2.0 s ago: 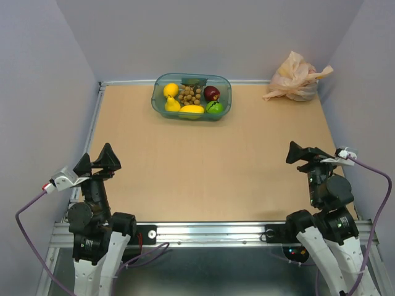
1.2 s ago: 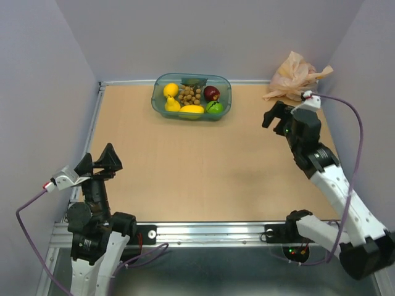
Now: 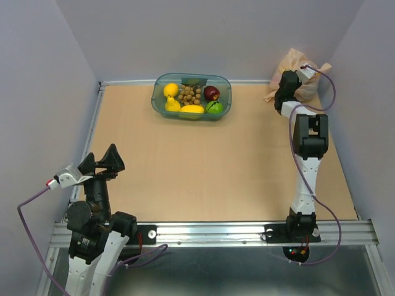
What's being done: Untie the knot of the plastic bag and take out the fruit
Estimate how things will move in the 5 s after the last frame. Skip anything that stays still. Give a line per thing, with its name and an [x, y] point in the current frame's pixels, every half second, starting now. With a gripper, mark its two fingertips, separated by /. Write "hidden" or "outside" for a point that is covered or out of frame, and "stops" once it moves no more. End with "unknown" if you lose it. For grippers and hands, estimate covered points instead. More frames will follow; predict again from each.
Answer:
translucent orange plastic bag: [297, 76] [288, 101] [250, 164] [230, 179] [230, 178] [230, 179] [227, 177] [211, 163] [205, 163] stops
bright red fruit: hidden [283, 116] [264, 175] hidden hidden [233, 198] [232, 196] [207, 178] [199, 178] [197, 178] [197, 175]
robot's left gripper: [92, 151]/[113, 143] [92, 151]/[113, 143] [135, 143]/[154, 141] [155, 151]/[170, 151] [179, 164]/[194, 164] [195, 177]/[211, 178] [207, 171]/[207, 171] [174, 146]/[174, 146] [168, 147]/[168, 147] [164, 148]/[164, 148] [157, 146]/[161, 142]
robot's right gripper: [293, 79]/[293, 79] [307, 85]/[307, 85] [241, 143]/[241, 143] [191, 190]/[199, 184] [204, 162]/[220, 152] [225, 169]/[233, 165] [231, 166]/[231, 166] [257, 144]/[257, 144] [227, 148]/[240, 142] [229, 148]/[229, 148] [256, 136]/[256, 136]

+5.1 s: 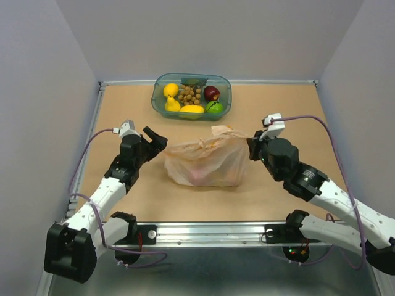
translucent orange plastic bag: [207, 160] [207, 163] [209, 164] [215, 165] [211, 161] [212, 163] [214, 165] [214, 165] [216, 165] [220, 166] [220, 167]
bunch of dark red grapes: hidden [213, 158] hidden hidden hidden hidden hidden hidden hidden [226, 158] [225, 160]
bright red fruit: [197, 175] [201, 178] [202, 179] hidden [201, 170] [201, 169] [201, 169] [201, 169] [201, 171] hidden [206, 189]
robot's left gripper: [153, 148]/[166, 139] [182, 142]/[201, 144] [190, 150]/[208, 150] [175, 161]/[187, 158] [158, 151]/[169, 147] [159, 149]/[172, 145] [177, 146]/[195, 150] [177, 149]/[195, 154] [179, 152]/[197, 157] [186, 150]/[204, 157] [211, 146]/[227, 151]
robot's right gripper: [248, 137]/[248, 137] [236, 143]/[236, 143] [235, 145]/[235, 145] [258, 140]/[258, 140] [251, 145]/[261, 143] [215, 142]/[226, 132] [210, 139]/[224, 124] [199, 144]/[209, 127] [212, 143]/[212, 143] [217, 127]/[217, 127] [217, 137]/[217, 137]

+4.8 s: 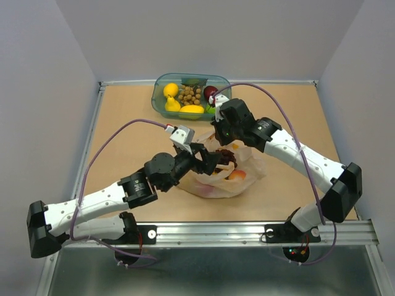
peach: [236, 176] [237, 175] [234, 175] [228, 178] [226, 178] [228, 177] [229, 176] [228, 177] stops
small yellow mango: [215, 175] hidden hidden [209, 171] [209, 171] hidden hidden hidden hidden hidden [217, 181]
bunch of dark red grapes: [225, 160] [226, 161] [223, 162] [220, 166] [221, 167] [222, 164] [223, 162] [225, 161] [226, 163] [225, 166] [225, 168]
bright red fruit: [207, 189] [205, 188] hidden [191, 179] [192, 178] hidden hidden hidden hidden hidden hidden
robot's left gripper: [203, 144]/[221, 152] [209, 154]/[222, 155] [175, 170]/[183, 167] [178, 167]/[183, 166] [156, 150]/[158, 149] [201, 146]/[217, 152] [218, 173]/[227, 177] [205, 197]/[213, 201] [210, 189]/[219, 192] [210, 187]/[219, 189] [209, 184]/[218, 186]
robot's right gripper: [217, 136]/[217, 136] [221, 138]/[221, 138] [223, 137]/[235, 133] [223, 146]/[242, 139] [254, 166]/[258, 166] [247, 165]/[250, 165] [249, 159]/[251, 159] [251, 144]/[260, 145] [236, 136]/[246, 130] [229, 175]/[236, 173] [244, 182]/[253, 182]

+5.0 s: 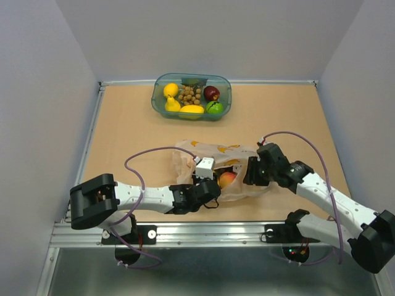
peach: [227, 179] [226, 179] [228, 180] [229, 179] [227, 178] [221, 169] [205, 109] [209, 95] [204, 97] stops
robot's left gripper: [209, 184]/[218, 186] [210, 181]/[220, 182] [197, 170]/[206, 170] [200, 173]/[209, 174] [201, 181]/[211, 182] [194, 149]/[212, 152] [143, 124]/[165, 122] [131, 127]/[154, 124] [126, 126]/[148, 121] [131, 126]/[153, 122] [133, 126]/[154, 123]
robot's right gripper: [244, 181]/[252, 181] [224, 166]/[233, 165] [230, 185]/[246, 184] [227, 180]/[243, 177] [224, 180]/[237, 177] [218, 175]/[230, 169] [204, 114]/[218, 107] [204, 97]/[217, 93] [197, 93]/[214, 87] [207, 121]/[223, 110] [204, 180]/[213, 172]

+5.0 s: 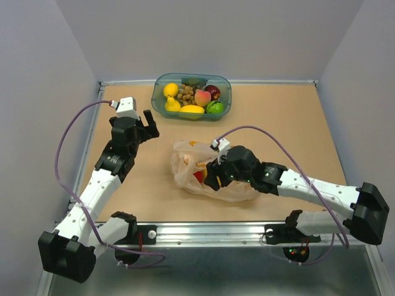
small yellow mango: [211, 177] [211, 177] hidden [210, 176] [204, 162] [198, 121] [188, 89] [179, 104] stops
robot's right gripper: [204, 180]/[213, 172] [207, 178]/[217, 172] [208, 183]/[217, 178] [216, 183]/[224, 177] [210, 194]/[215, 185] [199, 139]/[208, 131] [189, 102]/[198, 96] [179, 110]/[190, 99] [183, 104]/[197, 91] [206, 140]/[215, 129] [212, 179]/[218, 171]

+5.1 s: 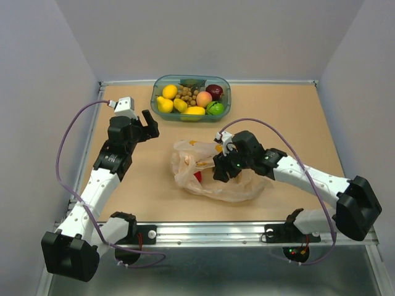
bunch of dark red grapes: [223, 166] hidden hidden hidden [227, 167] [223, 164] [226, 152] [236, 136] [226, 88] [218, 91] [214, 92]
bright red fruit: [197, 176] hidden [207, 176] hidden [203, 176] stops
robot's right gripper: [213, 178]/[221, 170] [220, 169]/[235, 161] [219, 157]/[236, 152] [226, 154]/[229, 154] [226, 163]/[228, 162] [220, 165]/[222, 163] [230, 155]/[232, 153] [240, 136]/[243, 134] [226, 86]/[229, 85] [212, 83]/[226, 80] [218, 86]/[237, 81]

